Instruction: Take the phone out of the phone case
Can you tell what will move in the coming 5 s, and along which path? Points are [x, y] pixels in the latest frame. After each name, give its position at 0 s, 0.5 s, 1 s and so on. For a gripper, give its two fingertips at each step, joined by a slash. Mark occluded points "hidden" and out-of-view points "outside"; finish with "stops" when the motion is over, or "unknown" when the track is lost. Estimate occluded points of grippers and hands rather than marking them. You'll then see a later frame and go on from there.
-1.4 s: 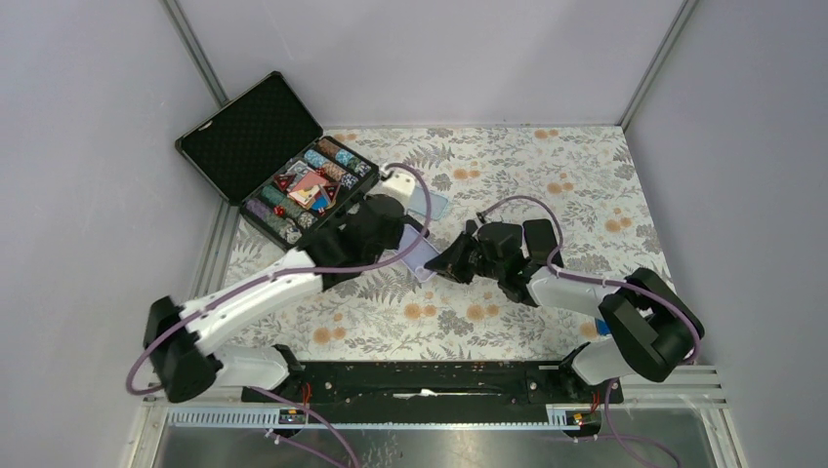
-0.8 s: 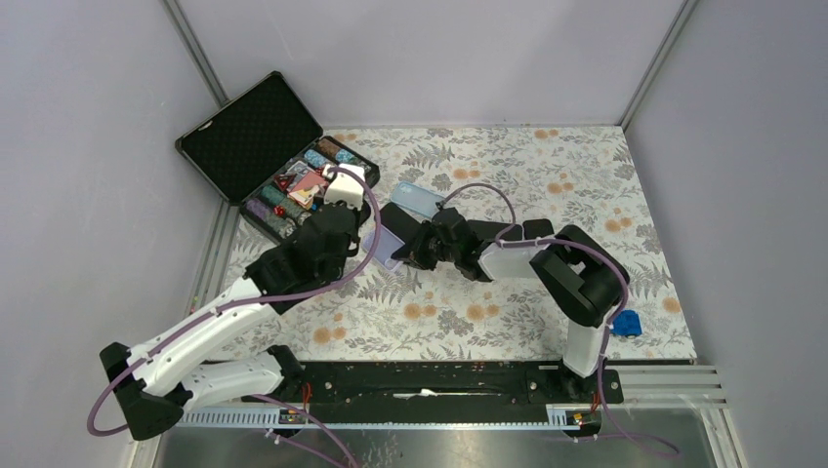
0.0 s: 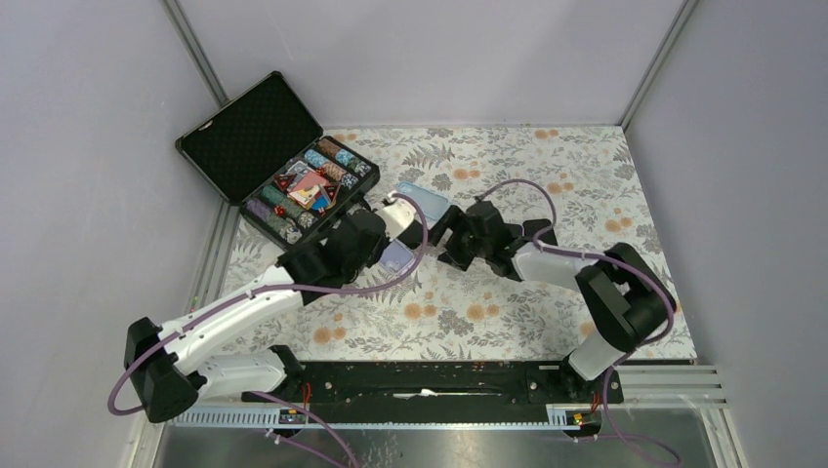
robot's left gripper: [369, 232]/[371, 233] [373, 261]/[374, 263] [373, 257]/[374, 259] [377, 267]/[379, 270] [374, 282]/[376, 290] [373, 279]/[378, 296] [373, 234]/[400, 265] [371, 220]/[411, 227] [369, 218]/[408, 224] [365, 217]/[404, 222] [372, 218]/[410, 227]
robot's right gripper: [418, 240]/[438, 256] [438, 242]/[455, 258] [447, 245]/[462, 262] [453, 246]/[465, 263] [458, 244]/[469, 261] [461, 242]/[471, 259] [470, 232]/[493, 250] [512, 206]/[543, 221] [499, 201]/[526, 204] [515, 216]/[524, 214] [508, 216]/[518, 210]

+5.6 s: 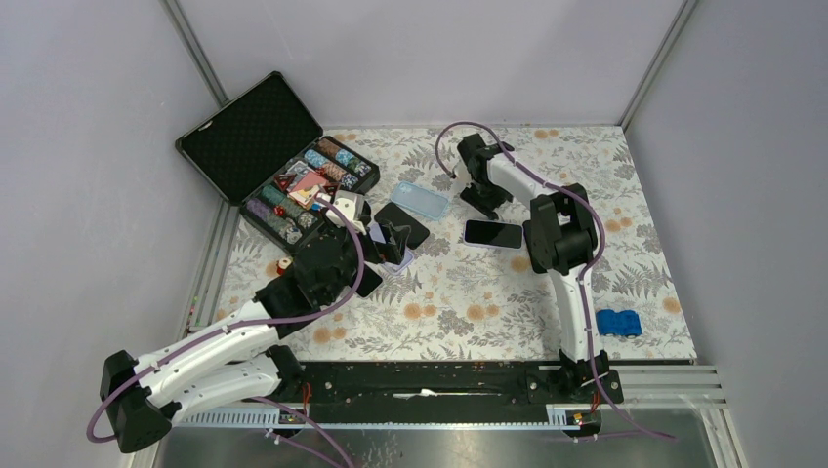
phone in lilac case: [493, 234] [487, 242] [478, 253] [477, 253] [477, 253] [477, 254] [477, 254] [468, 255] [448, 259] [432, 268] [432, 268]
robot's left gripper: [371, 217]/[409, 227] [371, 217]/[409, 227] [371, 217]/[409, 227] [369, 218]/[407, 228] [370, 219]/[408, 229] [372, 220]/[410, 230] [373, 220]/[410, 230] [386, 230]/[423, 235] [397, 246]/[427, 239] [417, 260]/[439, 246] [408, 244]/[429, 231]
robot's right gripper: [497, 218]/[510, 202] [499, 238]/[508, 220] [491, 242]/[512, 222] [468, 252]/[500, 242] [464, 262]/[497, 254] [464, 267]/[496, 258] [466, 266]/[493, 259] [459, 264]/[485, 263] [438, 258]/[460, 264] [432, 262]/[442, 267] [434, 263]/[462, 270]

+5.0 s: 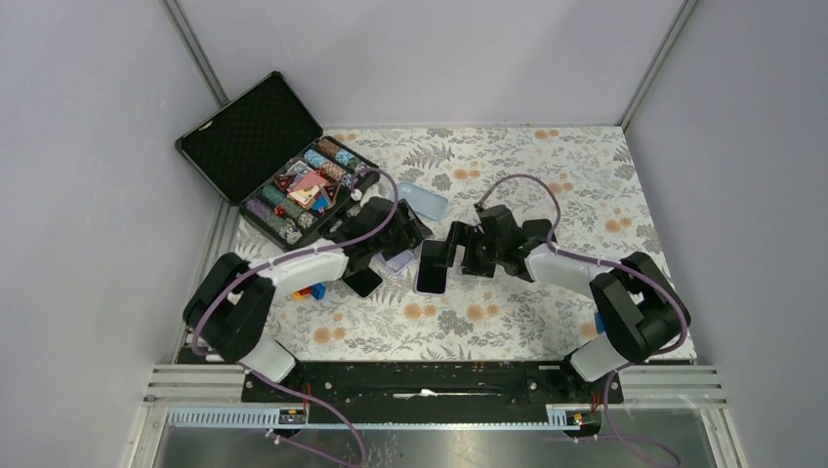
phone in lilac case: [432, 268] [432, 268] [432, 268] [431, 268] [439, 268] [449, 269] [449, 273] [446, 276] [439, 267] [427, 244] [413, 210]
robot's left gripper: [408, 245]/[430, 232] [366, 229]/[388, 211] [357, 231]/[379, 212] [356, 234]/[378, 215] [360, 235]/[383, 217] [400, 252]/[421, 237] [426, 251]/[447, 240] [440, 254]/[447, 251] [446, 257]/[447, 256] [437, 248]/[439, 247] [408, 190]/[409, 188]
robot's right gripper: [435, 263]/[462, 270] [422, 271]/[456, 268] [417, 276]/[452, 273] [415, 278]/[449, 275] [420, 277]/[447, 275] [440, 276]/[465, 282] [439, 277]/[459, 284] [437, 279]/[456, 286] [435, 278]/[454, 285] [438, 264]/[461, 271] [444, 229]/[458, 232]

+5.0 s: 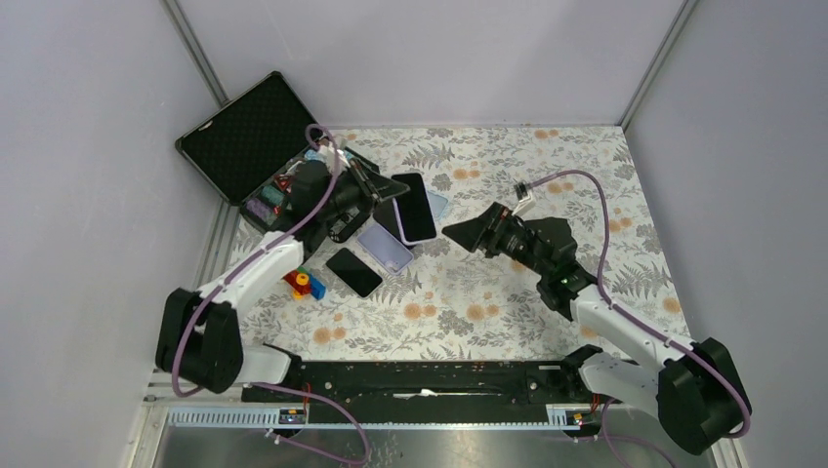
phone in lilac case: [413, 208] [398, 175] [393, 165] [390, 162] [389, 165] [389, 171] [389, 170] [386, 157] [380, 138] [381, 140] [386, 147]
robot's left gripper: [407, 188]/[408, 187] [386, 151]/[385, 150] [382, 138]/[381, 136] [382, 142]/[381, 140] [383, 149]/[382, 147] [384, 154]/[382, 152] [388, 157]/[386, 155] [386, 144]/[384, 142] [378, 122]/[375, 120] [377, 120]/[374, 119] [382, 125]/[380, 123]
robot's right gripper: [444, 228]/[458, 231] [432, 189]/[429, 193] [424, 188]/[421, 191] [427, 186]/[419, 190] [418, 188]/[415, 190] [413, 189]/[412, 190] [410, 189]/[409, 190] [409, 178]/[408, 179] [404, 156]/[403, 158] [406, 161]/[405, 162] [410, 171]/[409, 172]

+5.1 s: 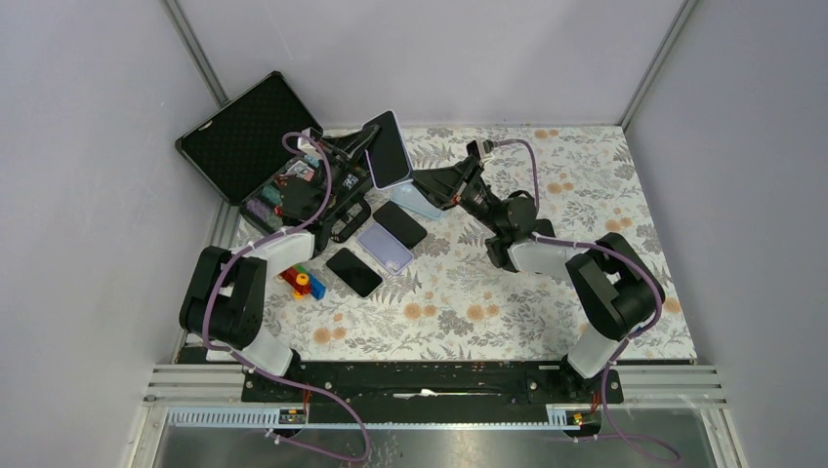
phone in lilac case: [387, 149] [395, 158] [396, 161] [393, 167] [391, 169] [393, 171] [395, 176] [394, 176] [392, 171] [390, 167] [387, 161]
robot's left gripper: [382, 128]/[380, 126] [391, 134]/[389, 132] [392, 137]/[390, 135] [384, 145]/[383, 143] [384, 147]/[383, 145] [385, 148]/[384, 146] [390, 157]/[389, 154] [387, 151]/[386, 149] [387, 149]/[385, 146] [381, 141]/[379, 140] [377, 137]/[375, 135]
robot's right gripper: [411, 172]/[408, 175] [417, 183]/[410, 187] [415, 207]/[416, 203] [382, 215]/[396, 205] [377, 210]/[391, 196] [381, 203]/[388, 196] [386, 214]/[396, 204] [397, 225]/[411, 218] [384, 233]/[402, 218] [383, 207]/[397, 191] [380, 203]/[390, 190]

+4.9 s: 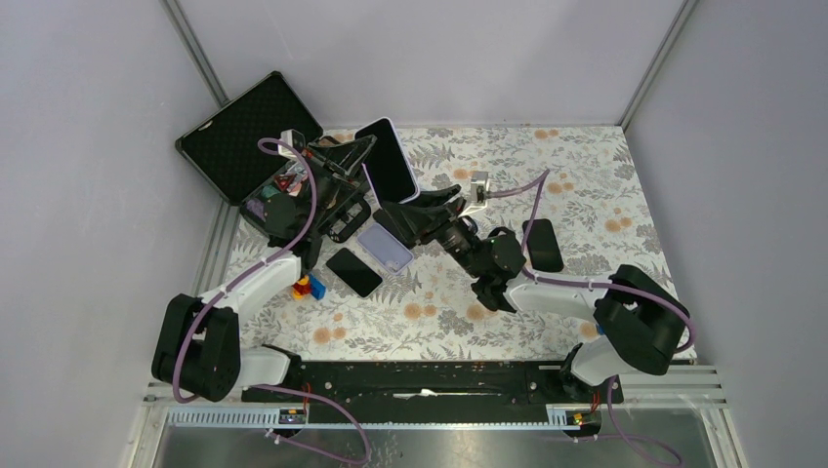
phone in lilac case: [387, 162] [386, 160] [388, 168] [389, 171] [390, 174] [391, 178] [395, 183] [389, 178] [390, 183] stops
robot's left gripper: [377, 137]/[375, 136] [376, 136]/[375, 135] [381, 145]/[380, 143] [383, 149]/[381, 147] [385, 157]/[383, 154] [383, 159]/[381, 155] [388, 160]/[386, 157] [383, 156]/[381, 153] [382, 161]/[382, 159] stops
robot's right gripper: [382, 201]/[392, 189] [381, 202]/[384, 196] [382, 206]/[385, 201] [383, 208]/[387, 203] [386, 210]/[390, 206] [388, 216]/[393, 211] [391, 222]/[413, 204] [396, 234]/[416, 216] [416, 231]/[425, 222] [404, 228]/[411, 220] [405, 218]/[408, 215]

